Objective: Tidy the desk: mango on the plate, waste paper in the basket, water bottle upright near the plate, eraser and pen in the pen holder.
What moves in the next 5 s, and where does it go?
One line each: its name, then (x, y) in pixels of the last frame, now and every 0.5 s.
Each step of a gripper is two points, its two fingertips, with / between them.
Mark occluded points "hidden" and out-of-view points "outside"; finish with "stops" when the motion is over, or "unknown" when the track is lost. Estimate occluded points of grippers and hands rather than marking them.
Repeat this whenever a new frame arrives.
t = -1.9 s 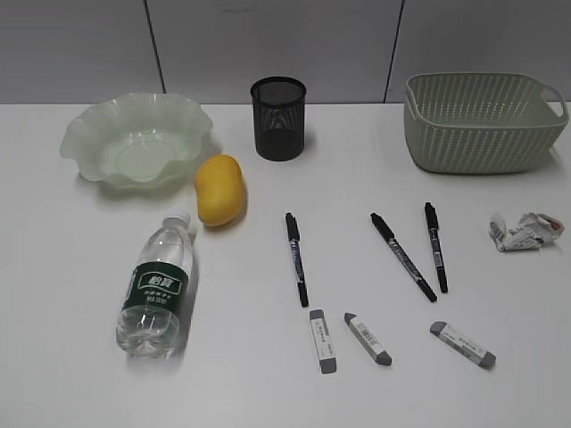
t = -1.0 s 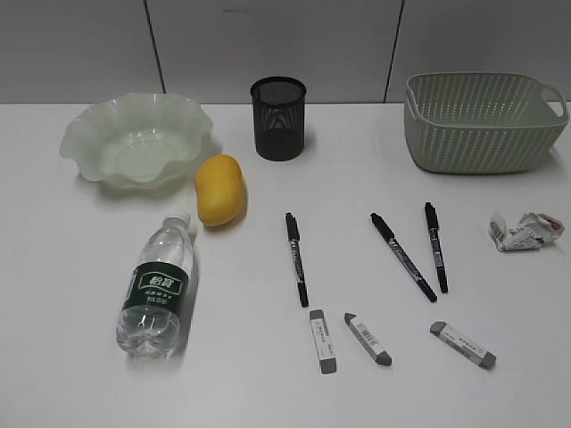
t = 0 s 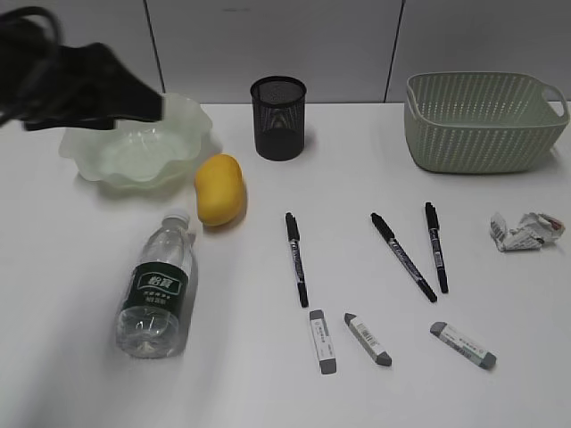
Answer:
yellow mango: (219, 190) (219, 190) (219, 190) (218, 190) (190, 119) (168, 80) (155, 102) (128, 118) (130, 124) (135, 138) (141, 140)
robot's left gripper: (122, 119)/(162, 111) (196, 174)/(243, 175) (191, 187)/(241, 185) (199, 200)/(248, 196) (203, 165)/(245, 162) (130, 78)/(173, 75) (134, 114)/(177, 113) (107, 119)/(150, 119) (108, 122)/(153, 122) (107, 126)/(152, 125) (96, 118)/(145, 117)

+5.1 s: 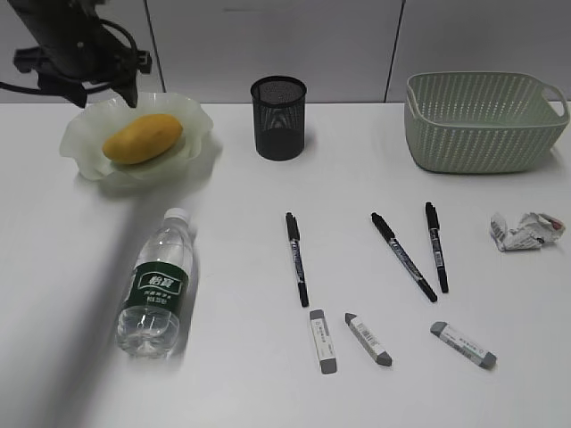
crumpled waste paper: (526, 232) (526, 232) (526, 232) (526, 232) (526, 232) (530, 225) (533, 125) hidden hidden hidden hidden
robot's left gripper: (85, 98)/(128, 98) outside outside outside outside outside outside outside outside outside (44, 190)/(97, 190)
robot's right gripper: outside outside outside outside (547, 215)/outside (532, 230)/(553, 223) (545, 116)/(546, 116) (481, 75)/(515, 71) (508, 50)/(557, 49) outside outside

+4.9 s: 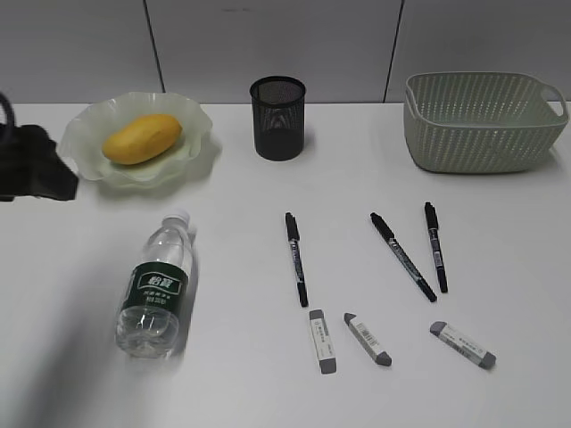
water bottle with green label: (158, 286) (158, 286) (159, 278) (136, 242) (65, 216) (54, 178) (61, 191) (59, 196) stops
robot's left gripper: (16, 191)/(69, 190) (136, 216)/(183, 218) (149, 257)/(194, 259) (153, 199)/(188, 202) (50, 174)/(89, 177) (36, 140)/(75, 145) (47, 154)/(85, 160) (38, 141)/(89, 149) outside/(5, 77) outside outside

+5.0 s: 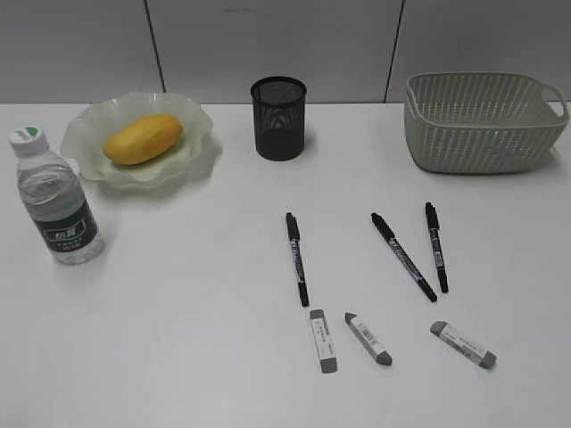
black marker pen: (436, 247) (436, 247) (436, 247) (436, 247) (416, 174) (328, 44) (283, 63) (281, 103) (281, 108) stops
robot's left gripper: outside outside outside outside outside outside outside outside outside outside (51, 178)/(92, 176)
robot's right gripper: outside (565, 235)/outside (426, 210)/(464, 211) (422, 219)/(445, 218) (417, 184)/(426, 183) outside (280, 10)/(298, 6) (327, 24)/(363, 14) outside outside outside

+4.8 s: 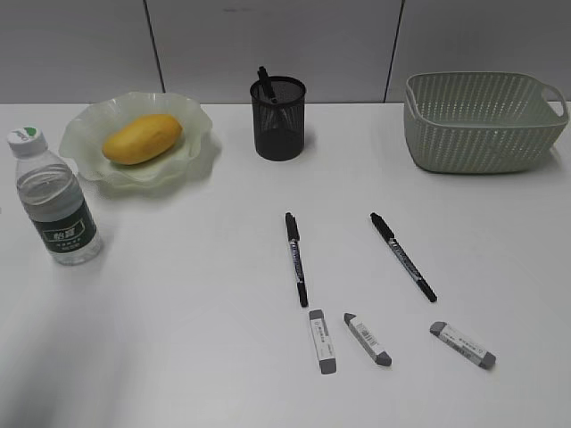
black marker pen: (297, 259) (297, 259) (297, 259) (297, 259) (268, 163) (238, 62) (235, 18) (261, 53) (272, 86) (285, 112) (285, 112)
robot's left gripper: outside (206, 203)/(245, 202) (270, 209)/(307, 208) (278, 230)/(305, 230) (271, 199)/(279, 200) outside outside outside (252, 5)/(279, 9) outside outside

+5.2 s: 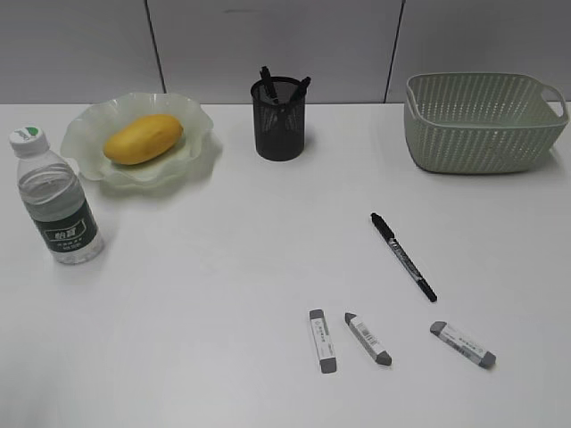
black marker pen: (403, 257) (403, 257) (403, 257) (403, 257) (362, 157) (319, 28) (303, 32) (294, 69) (284, 106) (282, 115) (282, 115)
robot's left gripper: outside outside outside outside outside outside outside outside outside outside (25, 263)/(59, 265)
robot's right gripper: outside outside (418, 221)/(458, 209) (369, 236)/(396, 226) (340, 128)/(349, 124) outside outside (329, 26)/(370, 18) (481, 237)/(522, 218) outside outside

